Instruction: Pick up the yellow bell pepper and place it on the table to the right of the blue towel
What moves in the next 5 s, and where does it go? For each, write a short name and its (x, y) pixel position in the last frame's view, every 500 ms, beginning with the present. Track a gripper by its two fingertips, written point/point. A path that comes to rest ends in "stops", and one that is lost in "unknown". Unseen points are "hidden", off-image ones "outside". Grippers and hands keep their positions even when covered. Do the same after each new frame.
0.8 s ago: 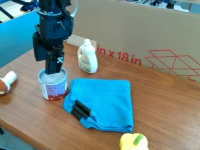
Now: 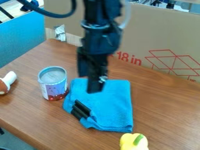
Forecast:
yellow bell pepper: (134, 148) (134, 148) (134, 148) (134, 148) (134, 148) (132, 145) (137, 125) (151, 84) (166, 73) (170, 82) (174, 92)
black robot gripper: (83, 76)/(94, 92) (98, 96)/(109, 121) (112, 114)/(122, 142) (127, 124)/(136, 149) (134, 133)/(139, 148) (135, 133)/(137, 141) (139, 110)/(141, 116) (151, 70)/(153, 75) (168, 61)/(170, 65) (171, 68)/(174, 74) (174, 76)/(179, 83)

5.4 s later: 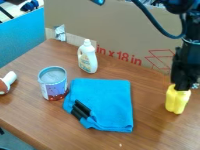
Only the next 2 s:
yellow bell pepper: (177, 99) (169, 96) (172, 102) stops
black robot gripper: (176, 81)/(182, 90) (158, 67)/(167, 80) (158, 51)/(169, 65) (124, 53)/(137, 67) (90, 54)/(104, 69)

